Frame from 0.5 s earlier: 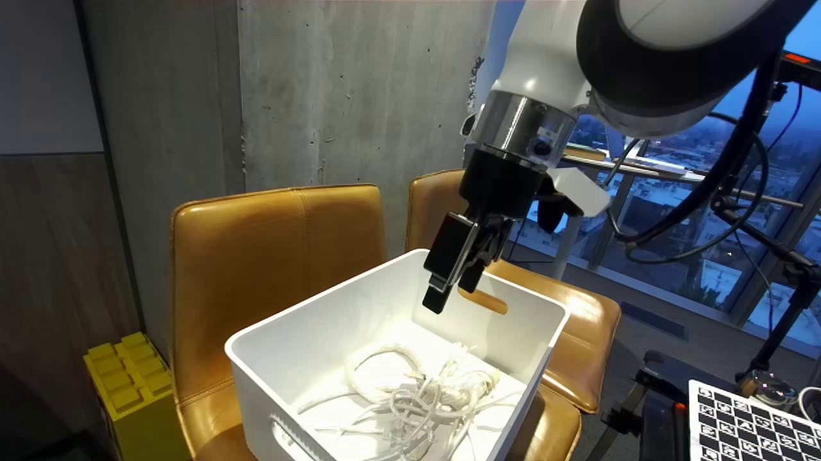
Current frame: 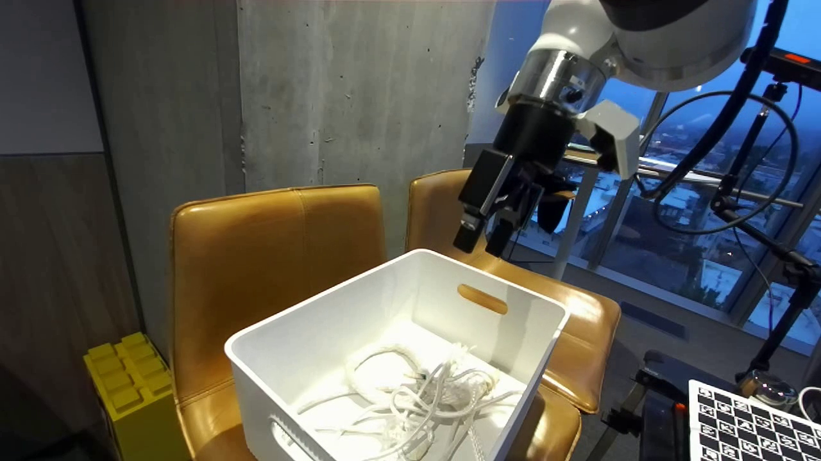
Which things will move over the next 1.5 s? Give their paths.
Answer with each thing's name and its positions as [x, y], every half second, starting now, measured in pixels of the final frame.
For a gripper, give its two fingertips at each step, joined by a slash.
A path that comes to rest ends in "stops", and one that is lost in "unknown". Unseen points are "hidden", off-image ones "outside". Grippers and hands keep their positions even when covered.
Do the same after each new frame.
robot gripper: [463, 248]/[493, 254] [505, 236]/[530, 236] [523, 232]/[546, 230] [523, 232]/[546, 230]

